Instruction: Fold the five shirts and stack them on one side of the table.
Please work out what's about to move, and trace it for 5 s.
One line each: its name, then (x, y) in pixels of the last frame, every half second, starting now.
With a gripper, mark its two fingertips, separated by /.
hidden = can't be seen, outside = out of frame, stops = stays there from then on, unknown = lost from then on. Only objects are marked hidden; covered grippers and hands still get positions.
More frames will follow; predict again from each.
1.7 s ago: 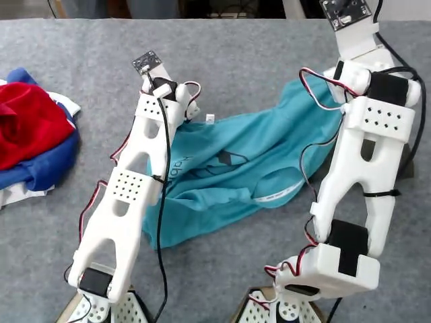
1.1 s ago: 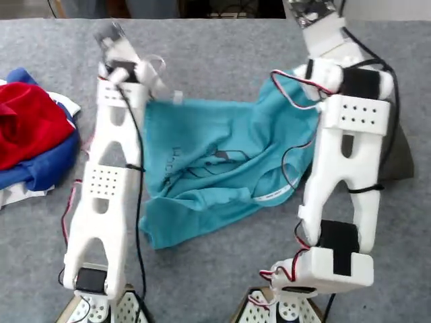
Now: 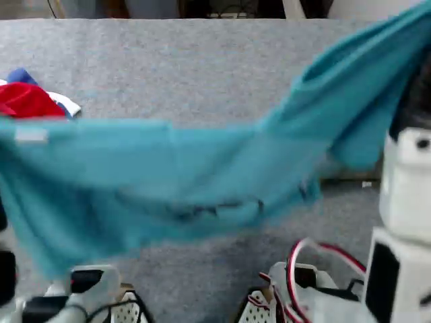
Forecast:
teal t-shirt: (215, 161) (239, 143) (247, 155) (240, 186) (212, 155) (188, 124) (191, 143) (190, 156) (189, 161) stops
left gripper: outside outside (2, 192)/(0, 190) (3, 198)/(0, 197) (32, 116)/(27, 117) (64, 51)/(58, 52) (81, 105)/(76, 105) (91, 157)/(85, 157) (91, 172)/(85, 172) (94, 187)/(89, 187) (92, 193)/(87, 193)
right gripper: (426, 50)/(430, 47) (426, 41)/(430, 39) (427, 58)/(430, 56) (426, 79)/(430, 76) outside (267, 7)/(273, 4) (265, 50)/(270, 47) (266, 87)/(272, 85) (269, 133)/(274, 130) (278, 178)/(283, 175) (278, 202)/(284, 199)

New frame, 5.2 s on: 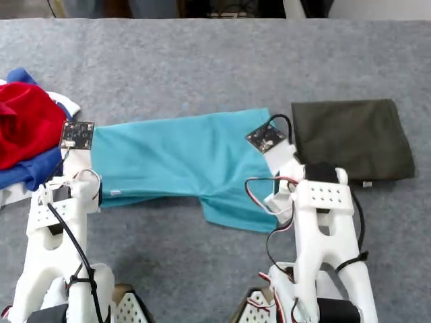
left gripper: (91, 194)/(86, 194) (98, 194)/(84, 194) (75, 161)/(59, 161) (113, 149)/(99, 148) (100, 152)/(89, 153) (96, 145)/(86, 147) (99, 159)/(89, 160) (102, 172)/(92, 174) (104, 175)/(94, 176) (106, 171)/(96, 172) (108, 175)/(98, 177)
right gripper: (277, 210)/(283, 207) (275, 213)/(286, 206) (274, 195)/(286, 188) (265, 138)/(273, 134) (260, 114)/(267, 112) (267, 101)/(275, 98) (269, 125)/(277, 122) (271, 149)/(279, 145) (274, 159)/(281, 156) (276, 156)/(283, 152) (268, 173)/(276, 168)

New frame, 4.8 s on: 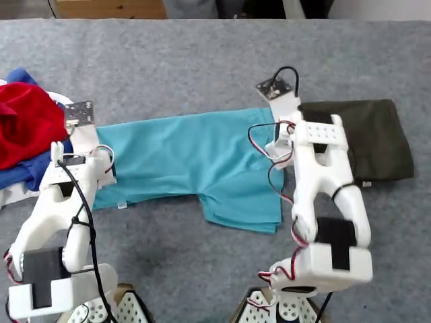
teal t-shirt: (187, 163) (187, 163) (187, 163) (187, 162) (186, 161) (183, 157) (180, 154) stops
left gripper: (110, 175)/(100, 178) (105, 174)/(95, 177) (101, 174)/(91, 177) (101, 174)/(91, 177) (101, 174)/(91, 177) (101, 174)/(91, 177) (101, 174)/(91, 177) (101, 174)/(91, 177) (101, 174)/(91, 177) (101, 174)/(91, 177) (94, 169)/(84, 172)
right gripper: (277, 159)/(284, 155) (255, 195)/(263, 186) (239, 224)/(247, 211) (244, 225)/(249, 217) (245, 213)/(247, 207) (238, 179)/(241, 174) (227, 149)/(229, 143) (225, 135)/(230, 125) (236, 131)/(243, 124) (245, 127)/(252, 121) (252, 132)/(259, 127)

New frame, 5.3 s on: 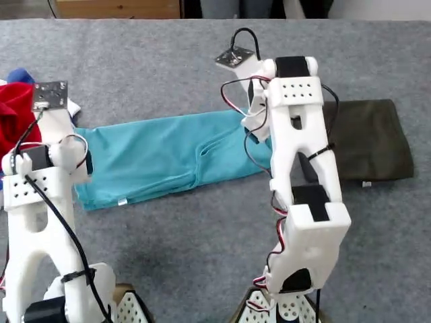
teal t-shirt: (179, 153) (179, 153) (179, 153) (179, 153) (179, 153) (179, 153) (181, 152) (182, 151) (184, 149) (209, 149) (223, 146)
left gripper: (86, 162)/(74, 164) (99, 196)/(87, 196) (88, 176)/(75, 176) (85, 176)/(69, 172) (86, 179)/(70, 174) (89, 176)/(73, 171) (93, 163)/(81, 159) (98, 149)/(88, 148) (102, 136)/(96, 136) (178, 137)/(172, 135) (229, 139)/(223, 137)
right gripper: (255, 141)/(262, 137) (256, 146)/(263, 141) (256, 146)/(263, 141) (256, 146)/(263, 141) (256, 146)/(263, 141) (256, 145)/(263, 140) (257, 134)/(264, 129) (259, 124)/(265, 119) (260, 113)/(267, 108) (332, 67)/(340, 61) (392, 51)/(401, 44)

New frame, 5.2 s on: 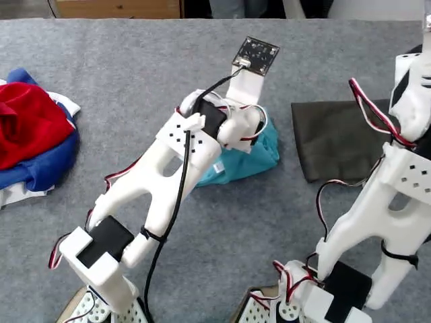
left gripper: (244, 140)/(238, 138) (235, 124)/(223, 120) (153, 104)/(142, 103) (131, 146)/(121, 146) (138, 169)/(129, 169) (139, 172)/(131, 172) stops
right gripper: (409, 52)/(419, 46) (385, 52)/(395, 46) (289, 94)/(297, 89) (236, 124)/(243, 119) (233, 143)/(240, 138) (244, 156)/(251, 151) (258, 167)/(265, 162) (271, 174)/(277, 169) (281, 164)/(288, 159) (268, 134)/(275, 129) (260, 108)/(267, 104)

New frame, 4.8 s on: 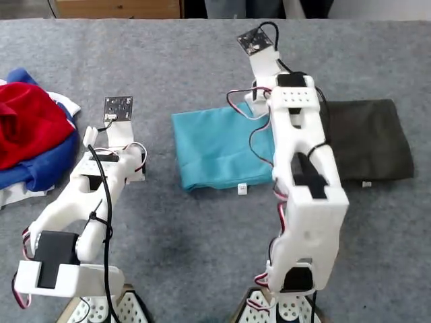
teal t-shirt: (228, 146) (228, 146) (228, 146) (228, 146) (228, 146) (228, 147) (255, 141) (287, 133) (320, 126) (337, 130) (350, 137)
right gripper: (257, 113)/(265, 109) (263, 101)/(271, 97) (268, 123)/(276, 119) (256, 148)/(271, 148) (239, 156)/(271, 159) (239, 161)/(275, 163) (267, 154)/(296, 155) (301, 144)/(321, 145) (335, 133)/(345, 135) (358, 132)/(366, 135) (377, 134)/(386, 138)

